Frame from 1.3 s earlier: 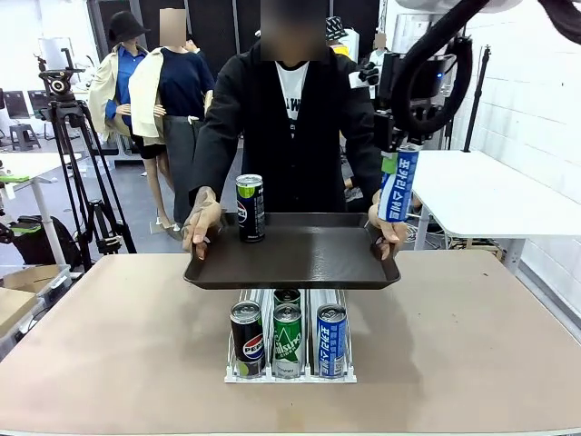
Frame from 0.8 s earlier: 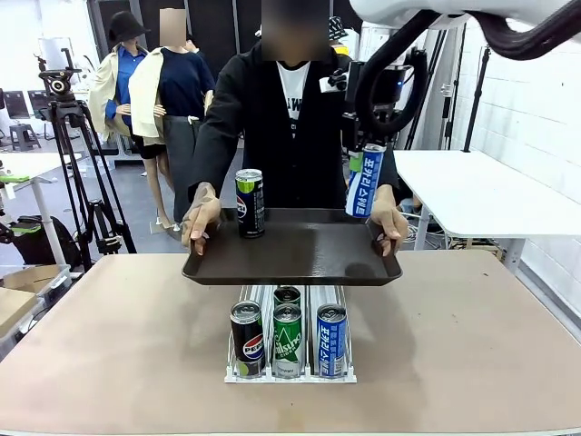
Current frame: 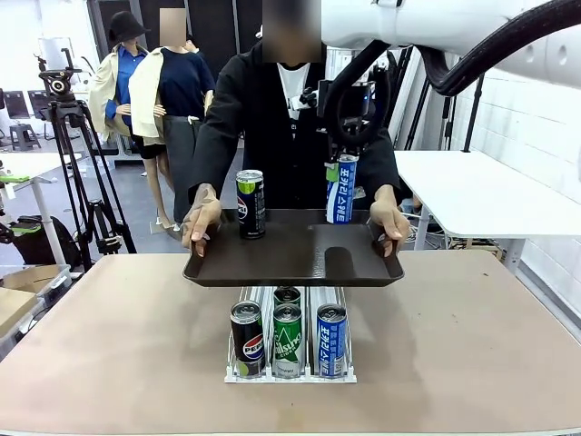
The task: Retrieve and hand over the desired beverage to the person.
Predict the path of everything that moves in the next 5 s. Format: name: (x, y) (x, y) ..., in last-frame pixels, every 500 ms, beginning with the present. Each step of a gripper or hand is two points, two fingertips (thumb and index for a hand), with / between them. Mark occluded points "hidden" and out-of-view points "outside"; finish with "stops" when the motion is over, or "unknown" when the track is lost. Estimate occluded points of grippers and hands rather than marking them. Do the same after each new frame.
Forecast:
blue Pocari Sweat can: (341, 189) (333, 201) (330, 205) (327, 207) (326, 209) (327, 209) (327, 209) (327, 209) (326, 208) (333, 186) (341, 159)
black Pepsi can: (251, 204) (250, 204) (249, 203) (249, 201) (249, 201) (250, 201) (250, 202) (250, 201) (250, 201) (262, 180) (277, 154)
dark brown serving tray: (293, 247) (292, 247) (291, 246) (290, 244) (290, 244) (291, 244) (291, 244) (291, 244) (290, 243) (301, 218) (316, 187)
hand on the left: (196, 239)/(202, 256) (195, 239)/(201, 255) (194, 237)/(199, 254) (193, 235)/(199, 252) (193, 234)/(199, 251) (194, 235)/(200, 251) (196, 236)/(201, 252) (195, 236)/(201, 251) (194, 235)/(201, 251) (214, 209)/(217, 224) (239, 176)/(238, 191)
hand on the right: (399, 238)/(386, 256) (397, 238)/(385, 256) (396, 237)/(383, 255) (395, 236)/(382, 254) (395, 236)/(382, 255) (395, 237)/(382, 255) (395, 236)/(382, 254) (394, 236)/(382, 254) (393, 235)/(381, 253) (394, 209)/(383, 226) (395, 177)/(386, 193)
robot's right gripper: (348, 175)/(332, 180) (339, 187)/(323, 193) (336, 189)/(320, 196) (333, 193)/(318, 200) (333, 186)/(317, 194) (342, 156)/(317, 168) (346, 150)/(321, 161) (345, 149)/(320, 161) (345, 148)/(319, 158) (360, 135)/(332, 140) (418, 140)/(395, 136)

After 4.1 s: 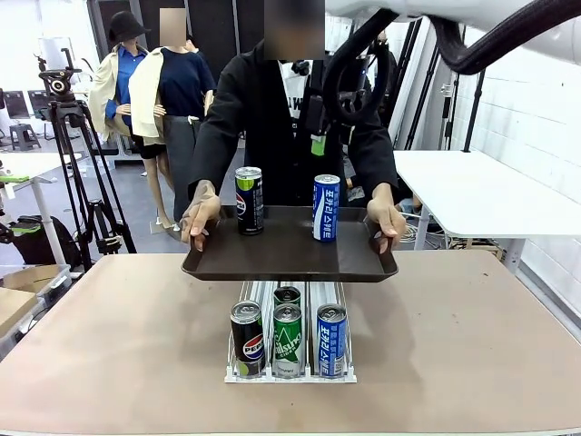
blue Pocari Sweat can: (326, 208) (334, 181) (343, 154) (365, 139) (391, 134) (412, 140) (432, 151) (448, 161) stops
black Pepsi can: (250, 201) (265, 175) (280, 149) (319, 138) (371, 138) (408, 146) (435, 158) (457, 168) stops
dark brown serving tray: (290, 243) (304, 211) (319, 180) (355, 161) (396, 153) (424, 157) (446, 168) (464, 176) stops
hand on the left: (194, 234)/(201, 251) (219, 202)/(221, 218) (243, 170)/(242, 185) (307, 158)/(302, 171) (385, 158)/(377, 167) (431, 163)/(423, 171) (460, 174)/(453, 181) (473, 186)/(467, 193) (421, 201)/(415, 209) (369, 217)/(363, 225) (356, 224)/(350, 232)
hand on the right: (393, 234)/(380, 253) (394, 203)/(384, 219) (395, 171)/(387, 186) (406, 147)/(400, 160) (414, 138)/(410, 147) outside outside outside outside outside outside
robot's right gripper: (344, 144)/(318, 153) (369, 137)/(342, 140) (429, 143)/(408, 137) (466, 152)/(452, 137) (495, 184)/(489, 160) (493, 203)/(496, 175) (507, 202)/(515, 171) stops

